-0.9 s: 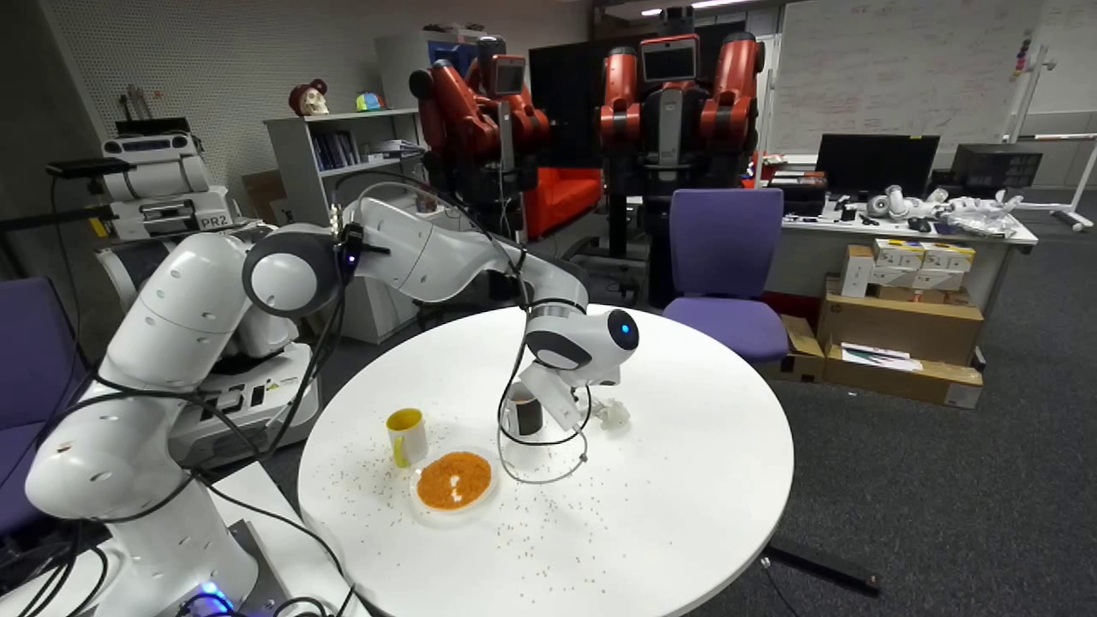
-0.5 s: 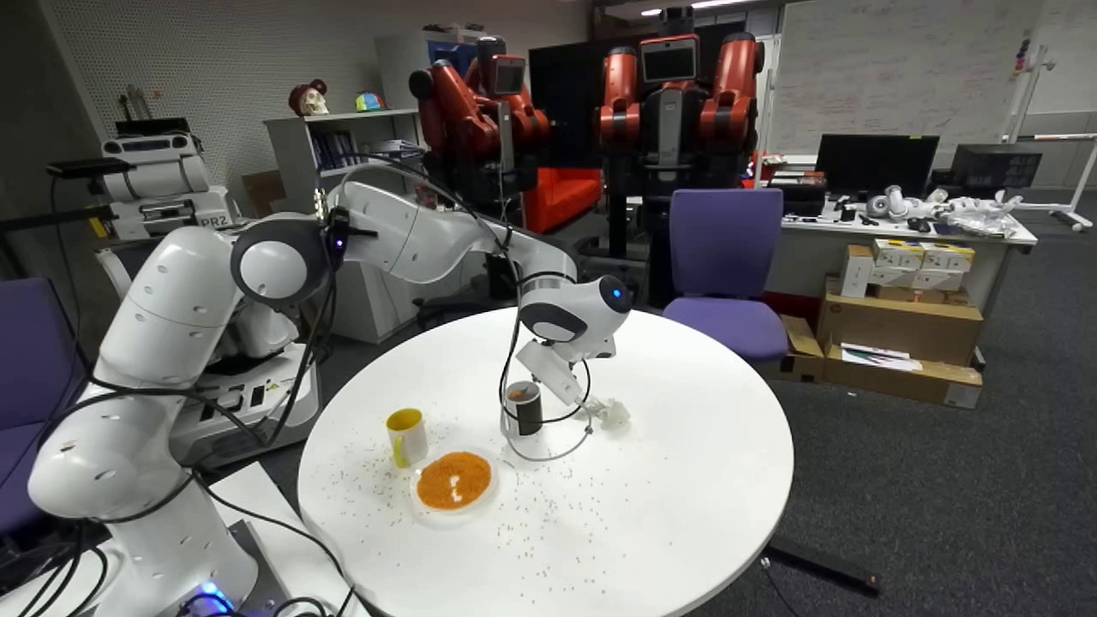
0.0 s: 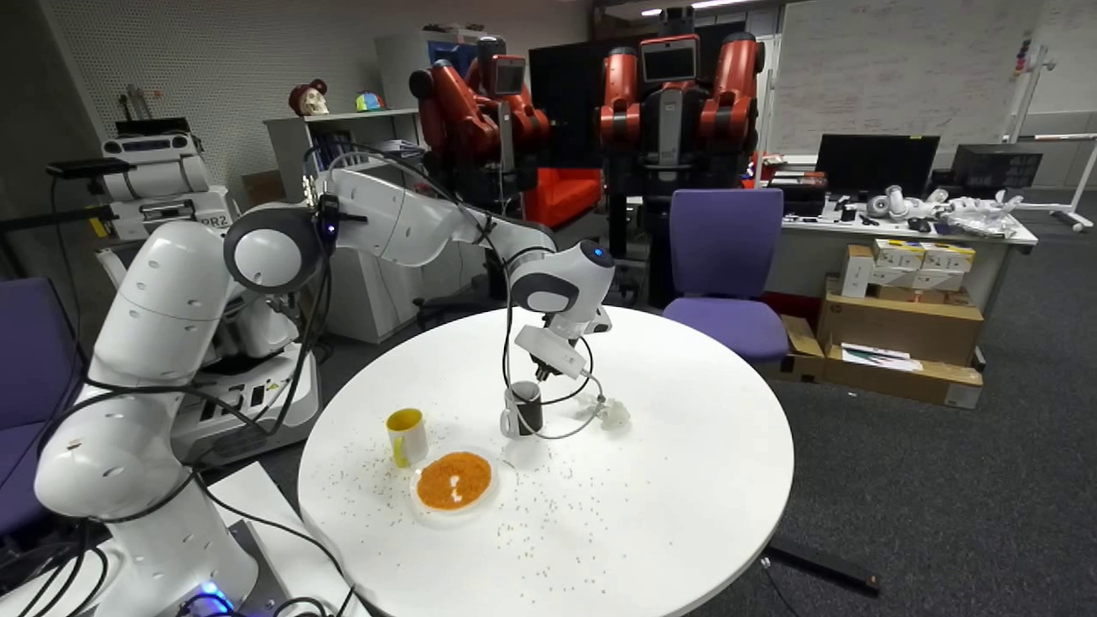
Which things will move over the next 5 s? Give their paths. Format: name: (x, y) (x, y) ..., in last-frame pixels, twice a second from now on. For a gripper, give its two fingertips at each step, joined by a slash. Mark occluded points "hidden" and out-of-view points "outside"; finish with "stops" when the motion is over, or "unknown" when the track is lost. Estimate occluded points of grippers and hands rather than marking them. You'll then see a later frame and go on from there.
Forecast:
metal spoon: (533, 384) (530, 378) (530, 374) (512, 372) (491, 390) (470, 412) (454, 433) (462, 443) (471, 451) (478, 454) (480, 458)
gripper: (541, 381)/(540, 381) (538, 369)/(537, 368) (539, 359)/(538, 359) (525, 358)/(524, 357) (494, 373)/(493, 372) (475, 416)/(474, 415) (464, 444)/(462, 443) (463, 466)/(462, 464) (483, 462)/(482, 461) (490, 455)/(489, 454) (498, 455)/(497, 454)

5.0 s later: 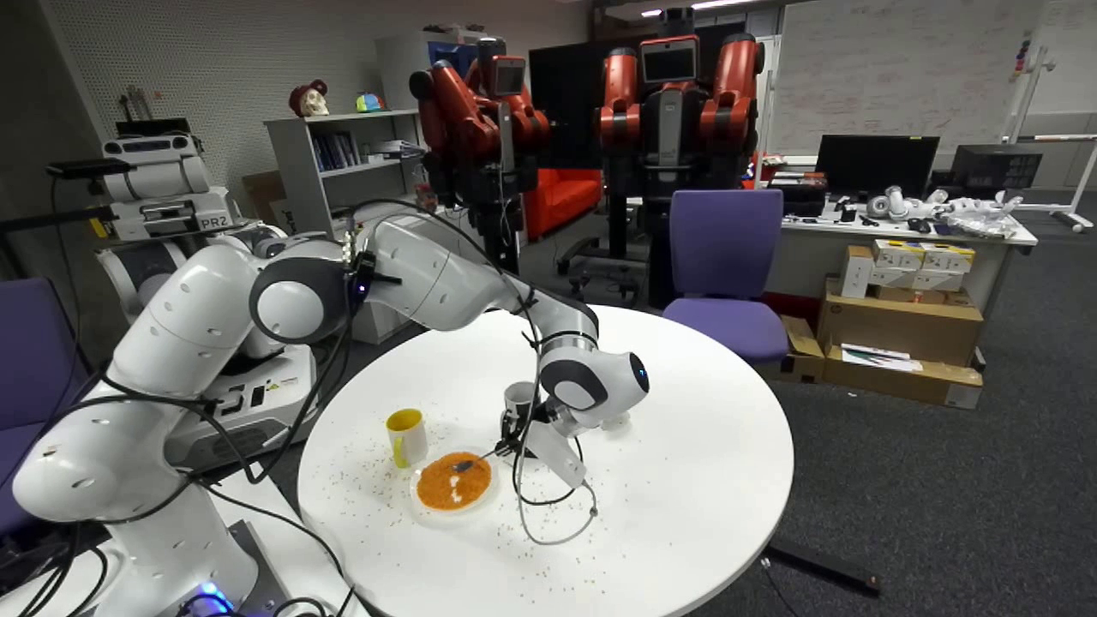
gripper: (498, 455)/(497, 454) (500, 454)/(499, 454) (492, 458)/(491, 457) (496, 462)/(495, 461) (503, 465)/(495, 458) (519, 466)/(495, 444) (536, 450)/(505, 426) (539, 426)/(504, 403) (513, 415)/(478, 388) (469, 423)/(434, 395) (406, 437)/(374, 405)

